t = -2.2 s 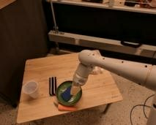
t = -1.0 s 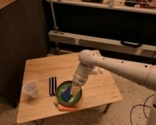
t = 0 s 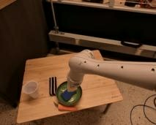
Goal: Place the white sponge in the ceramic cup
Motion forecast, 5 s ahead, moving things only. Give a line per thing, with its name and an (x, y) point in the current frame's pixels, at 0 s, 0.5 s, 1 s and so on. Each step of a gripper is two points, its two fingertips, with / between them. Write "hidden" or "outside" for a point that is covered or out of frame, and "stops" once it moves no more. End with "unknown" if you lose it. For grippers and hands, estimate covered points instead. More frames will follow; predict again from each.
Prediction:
robot's right gripper: (69, 90)/(68, 86) (69, 87)/(68, 84) (71, 91)/(68, 83) (71, 92)/(68, 82) (68, 94)/(63, 85) (64, 98)/(57, 89) (67, 98)/(60, 91) (70, 100)/(59, 88) (70, 102)/(59, 89) stops

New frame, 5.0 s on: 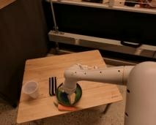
blue sponge: (68, 94) (68, 94) (68, 94) (68, 94) (69, 94) (69, 94) (69, 94) (69, 94) (68, 94) (67, 94) (66, 91)
robot's right gripper: (70, 103)/(58, 91) (67, 101)/(59, 93) (67, 101)/(60, 93) (66, 99)/(61, 94) (66, 98)/(61, 93) (68, 99)/(59, 89) (70, 101)/(58, 89) (70, 102)/(58, 91) (71, 102)/(60, 92) (66, 99)/(62, 95) (64, 93)/(63, 92)

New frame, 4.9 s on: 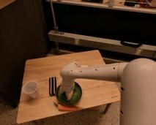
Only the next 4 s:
blue sponge: (66, 93) (67, 85) (57, 80) (41, 79) (31, 80) (26, 84) (24, 87) (26, 88) (27, 88)
robot's right gripper: (64, 95)/(63, 94) (64, 83)/(64, 82) (54, 81)/(54, 79) (40, 78)/(39, 77) (30, 80)/(29, 79) (24, 84)/(23, 83) (23, 87)/(22, 86) (25, 88)/(23, 87) (31, 93)/(21, 84)

